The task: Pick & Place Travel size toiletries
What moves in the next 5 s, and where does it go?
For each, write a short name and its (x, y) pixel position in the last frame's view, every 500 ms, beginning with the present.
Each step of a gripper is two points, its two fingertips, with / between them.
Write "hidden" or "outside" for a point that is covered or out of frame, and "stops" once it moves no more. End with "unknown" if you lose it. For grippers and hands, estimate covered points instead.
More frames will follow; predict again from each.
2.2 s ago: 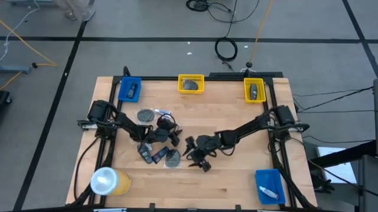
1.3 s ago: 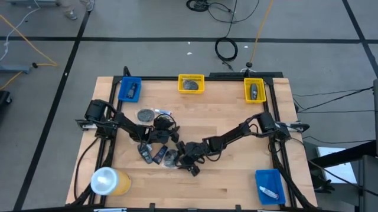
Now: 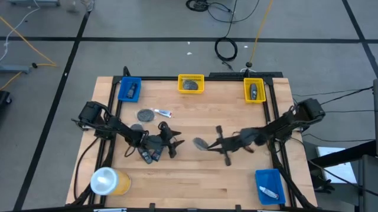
wrapped round gray pad: (200, 144) (203, 147) (201, 148) (199, 148) (192, 144) (187, 141) (188, 141) (192, 136) (189, 112) (184, 84) (190, 79)
robot's left gripper: (182, 133)/(185, 140) (197, 136)/(198, 145) (202, 146)/(201, 155) (200, 151)/(200, 153) (185, 141)/(186, 142) (186, 142)/(187, 143) (188, 142)/(188, 144) (181, 141)/(182, 143) (177, 133)/(178, 135) (179, 135)/(180, 137) (178, 136)/(180, 137)
robot's right gripper: (206, 149)/(206, 149) (210, 151)/(210, 151) (210, 152)/(210, 152) (207, 148)/(207, 148) (209, 140)/(209, 132) (192, 144)/(193, 133) (188, 140)/(188, 135) (191, 136)/(191, 135) (192, 107)/(192, 106) (186, 80)/(186, 80) (191, 76)/(191, 76)

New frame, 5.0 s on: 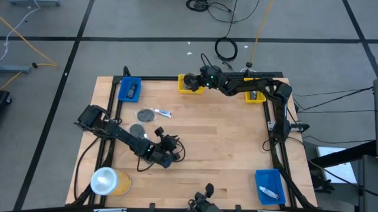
dark blue tube: hidden hidden hidden hidden hidden hidden hidden hidden hidden (158, 152) (157, 143)
robot's left gripper: (178, 136)/(180, 137) (179, 136)/(180, 138) (178, 136)/(180, 138) (179, 136)/(180, 138) (179, 136)/(180, 138) (179, 136)/(180, 138) (173, 134)/(174, 136) (173, 145)/(173, 147) (159, 149)/(163, 156) (157, 146)/(164, 151) (160, 140)/(163, 143)
robot's right gripper: (191, 76)/(191, 76) (190, 79)/(191, 79) (190, 81)/(193, 79) (198, 80)/(203, 76) (212, 91)/(214, 89) (205, 92)/(206, 91) (203, 125)/(203, 125) (203, 136)/(203, 136) (204, 138)/(204, 138) stops

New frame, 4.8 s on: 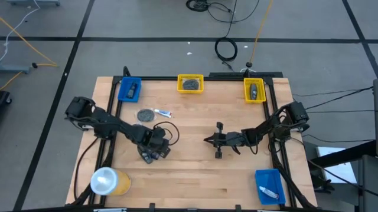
dark blue tube: (158, 151) (156, 131) (135, 90) stops
white toothpaste tube: (163, 112) (163, 112) (163, 112) (163, 112) (163, 112) (163, 112) (163, 112) (163, 112) (163, 111) (169, 115) (184, 134)
robot's left gripper: (158, 143)/(163, 147) (158, 124)/(161, 127) (135, 83)/(139, 85) (127, 85)/(131, 86) (130, 85)/(133, 86) (129, 83)/(136, 86) (144, 87)/(148, 90) (158, 108)/(160, 114) (159, 108)/(160, 118) (163, 114)/(163, 116) (183, 135)/(183, 137)
robot's right gripper: (203, 140)/(203, 140) (203, 140)/(203, 140) (203, 140)/(203, 140) (203, 140)/(203, 140) (203, 140)/(203, 140) (203, 140)/(203, 140) (203, 140)/(203, 140) (203, 140)/(203, 140) (203, 140)/(203, 140) (203, 140)/(203, 140) (203, 148)/(203, 142)

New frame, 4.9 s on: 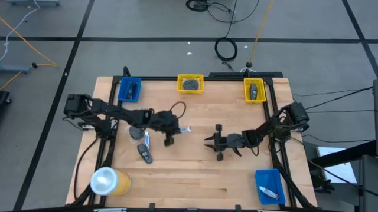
white toothpaste tube: (182, 130) (189, 150) (194, 153) (199, 155) hidden hidden (267, 185) stops
robot's left gripper: (181, 130)/(181, 132) (187, 150)/(187, 151) (193, 156)/(193, 158) (194, 153)/(193, 156) (188, 133)/(189, 140) (189, 131)/(190, 137) (190, 131)/(191, 137) (190, 132)/(192, 137) (190, 132)/(191, 138) (186, 130)/(187, 136) (162, 122)/(165, 127)
robot's right gripper: (203, 145)/(203, 140) (200, 157)/(199, 149) (199, 156)/(198, 151) (201, 156)/(201, 156) (225, 151)/(225, 151) (262, 170)/(262, 170) (273, 189)/(273, 189) (276, 186)/(276, 185) (269, 184)/(272, 181) (227, 155)/(227, 151) (211, 137)/(212, 132)

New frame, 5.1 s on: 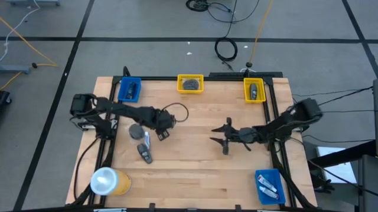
wrapped round gray pad: hidden (145, 115) (146, 114) hidden hidden hidden hidden hidden hidden (161, 106) (163, 105)
robot's left gripper: (159, 121)/(162, 127) (148, 112)/(155, 119) (147, 113)/(150, 116) (164, 118)/(164, 118) (183, 125)/(183, 125) (162, 111)/(164, 118) (161, 111)/(162, 112) (171, 116)/(171, 116) (158, 114)/(159, 117) (155, 105)/(154, 114) (157, 105)/(157, 109)
robot's right gripper: (210, 138)/(211, 131) (207, 134)/(209, 127) (207, 131)/(208, 124) (207, 130)/(208, 123) (204, 129)/(205, 122) (202, 131)/(203, 124) (203, 132)/(204, 124) (198, 130)/(198, 123) stops

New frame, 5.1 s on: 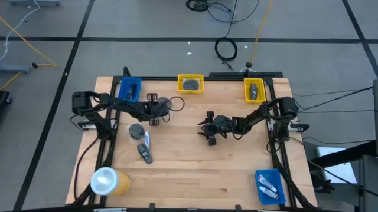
wrapped round gray pad: (164, 104) (178, 116) (185, 122) (187, 122) (191, 118) (188, 88) (188, 83) (188, 83) (188, 85) stops
robot's left gripper: (158, 105)/(158, 107) (169, 117)/(169, 117) (177, 125)/(177, 126) (181, 123)/(181, 123) (175, 110)/(176, 114) (175, 111)/(177, 117) (174, 109)/(176, 115) (174, 109)/(176, 115) (174, 109)/(176, 115) (174, 109)/(176, 115) (168, 108)/(171, 113)
robot's right gripper: (197, 132)/(197, 125) (195, 130)/(194, 123) (194, 127)/(195, 116) (188, 128)/(187, 120) (189, 116)/(190, 115) (190, 82)/(190, 82) (189, 73)/(189, 73) (188, 76)/(189, 76) (191, 81)/(192, 80) (193, 80)/(196, 76) (188, 100)/(189, 96)

